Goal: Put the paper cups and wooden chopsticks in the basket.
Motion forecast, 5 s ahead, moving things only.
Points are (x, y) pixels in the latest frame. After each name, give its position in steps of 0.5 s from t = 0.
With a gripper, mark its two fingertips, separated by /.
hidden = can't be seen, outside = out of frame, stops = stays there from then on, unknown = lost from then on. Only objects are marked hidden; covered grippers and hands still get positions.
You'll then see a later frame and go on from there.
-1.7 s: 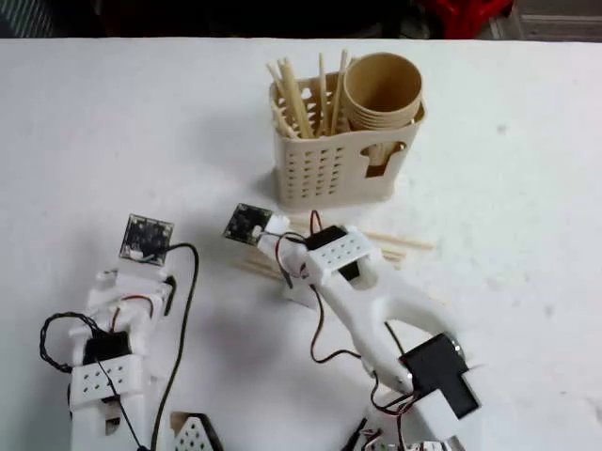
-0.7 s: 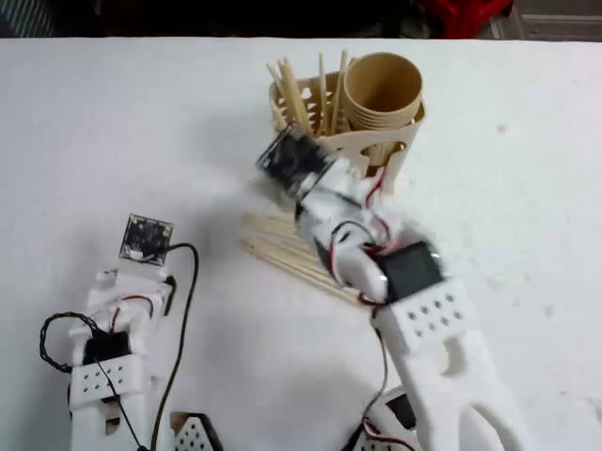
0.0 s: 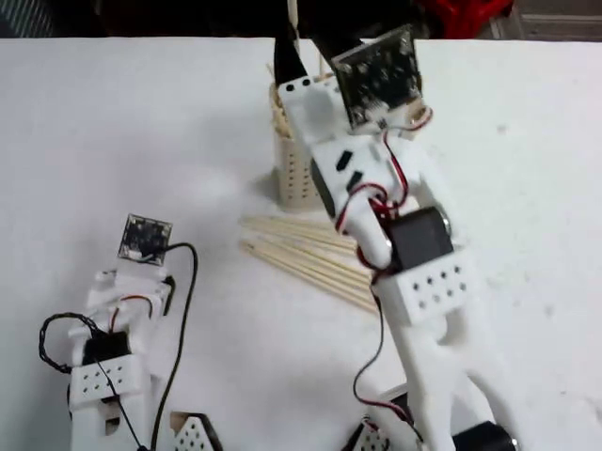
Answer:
wooden chopstick: (297, 45) (310, 87) (313, 117) (303, 120) (303, 120) (303, 120) (303, 120) hidden hidden hidden (303, 120)
wooden chopstick: (324, 273) (324, 273) (324, 273) (324, 273) (323, 274) (324, 273) (317, 218) (296, 90) (295, 77) (300, 98) (305, 118)
right gripper: (290, 24)/(299, 23) (307, 94)/(319, 88) (312, 189)/(325, 177) (301, 278)/(311, 260) (302, 280)/(309, 264) (306, 271)/(310, 264) (300, 210)/(305, 204) (282, 66)/(290, 63) (295, 55)/(306, 53) (316, 82)/(329, 79) (338, 109)/(353, 106)

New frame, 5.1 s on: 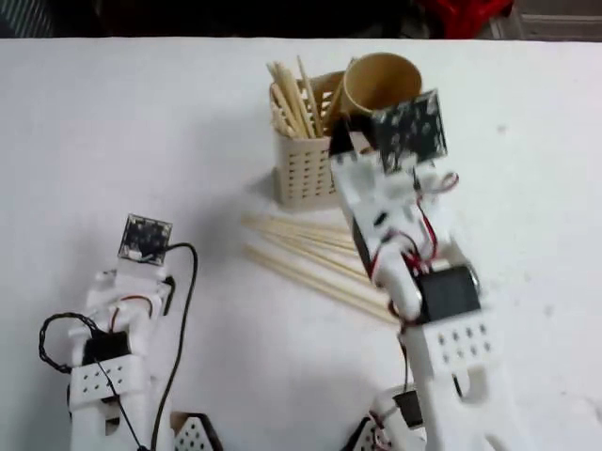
wooden chopstick: (324, 284) (324, 284) (324, 284) (323, 283) (320, 283) (314, 293) (312, 296) (314, 290) (324, 262) (324, 187) (314, 105)
wooden chopstick: (322, 288) (322, 288) (322, 288) (321, 287) (319, 286) (313, 289) (310, 282) (311, 283) (314, 291) (316, 296) (316, 296)
right gripper: (342, 115)/(357, 112) (326, 182)/(339, 173) (310, 249)/(321, 235) (300, 286)/(308, 271) (301, 282)/(306, 273) (308, 292)/(314, 282) (305, 290)/(314, 274) (306, 289)/(313, 275) (316, 261)/(321, 252) (317, 185)/(323, 179) (309, 77)/(321, 74)

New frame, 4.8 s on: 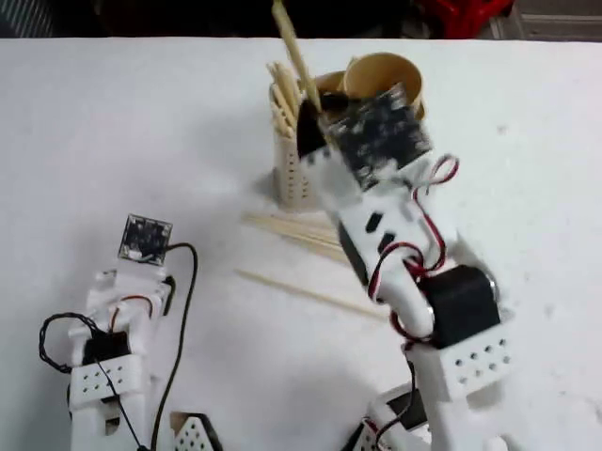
wooden chopstick: (316, 101) (310, 111) (304, 119) (302, 122) stops
wooden chopstick: (316, 296) (316, 296) (316, 296) (316, 296) (312, 278) (302, 233) (292, 188) hidden hidden (326, 111) (326, 113)
right gripper: (309, 95)/(319, 92) (308, 51)/(325, 46) (307, 47)/(328, 39) (307, 204)/(320, 190) (304, 279)/(312, 262) (293, 229)/(301, 218) (283, 180)/(290, 174) (293, 88)/(302, 84) (311, 26)/(325, 19) (349, 152)/(368, 139) (364, 232)/(380, 217)

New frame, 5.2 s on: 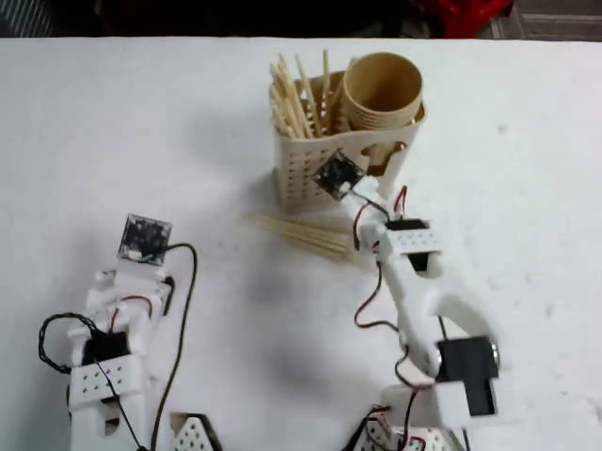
wooden chopstick: (350, 231) (357, 227) (358, 227) (350, 234) (342, 241) (342, 239) stops
wooden chopstick: (325, 237) (323, 237) (321, 239) (318, 243) (315, 246) (315, 246) (315, 246) (312, 253) (308, 260) stops
wooden chopstick: (322, 240) (321, 240) (319, 241) (316, 246) (313, 250) (313, 250) (313, 250) (310, 256) (307, 262) stops
wooden chopstick: (321, 244) (321, 244) (319, 247) (316, 253) (312, 258) (312, 258) (312, 258) (311, 263) (309, 269) stops
wooden chopstick: (361, 268) (361, 268) (361, 270) (361, 274) (360, 279) (360, 279) (360, 279) (358, 285) (356, 291) stops
right gripper: (362, 248)/(377, 232) (374, 241)/(386, 229) (372, 246)/(382, 234) (350, 269)/(359, 253) (327, 292)/(337, 272) (350, 256)/(364, 238) (354, 258)/(366, 241) (357, 260)/(366, 241) (361, 262)/(367, 241) (363, 255)/(366, 239) (359, 246)/(361, 239)

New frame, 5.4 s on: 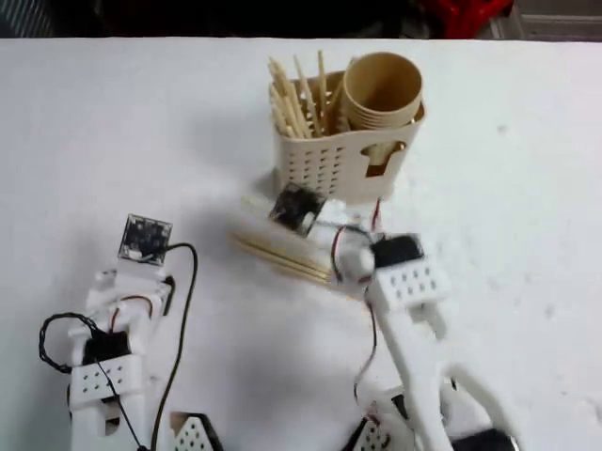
wooden chopstick: (322, 237) (303, 115) (305, 73) (326, 65) (320, 89) (307, 120) stops
wooden chopstick: (306, 264) (306, 264) (306, 264) (306, 264) (306, 264) (306, 264) (306, 264) (308, 262) (315, 258) (322, 255) (322, 255)
wooden chopstick: (309, 271) (309, 271) (309, 271) (309, 271) (309, 271) (309, 271) (309, 271) (309, 269) (304, 277) (299, 283) (303, 276)
right gripper: (342, 251)/(346, 244) (317, 150)/(325, 147) (291, 39)/(301, 38) (318, 50)/(329, 48) (319, 128)/(332, 121) (313, 223)/(328, 209) (305, 272)/(315, 253) (308, 269)/(313, 258) (307, 275)/(311, 264) (302, 285)/(309, 271) (302, 282)/(311, 267)

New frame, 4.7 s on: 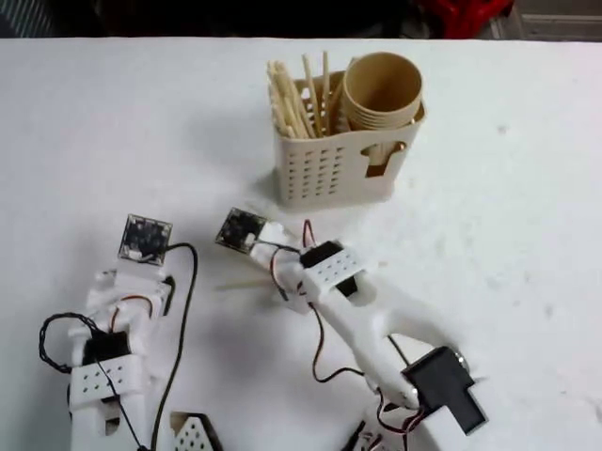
wooden chopstick: (307, 272) (309, 272) (309, 271) (315, 252) (327, 92) (312, 60) (315, 80) (317, 100) (319, 116) stops
right gripper: (299, 288)/(309, 269) (305, 278)/(311, 266) (305, 272)/(309, 265) (309, 253)/(313, 246) (319, 82)/(329, 78) (300, 24)/(310, 23) (309, 93)/(320, 87) (318, 161)/(331, 152) (322, 225)/(335, 214) (309, 274)/(319, 264) (307, 284)/(316, 274)

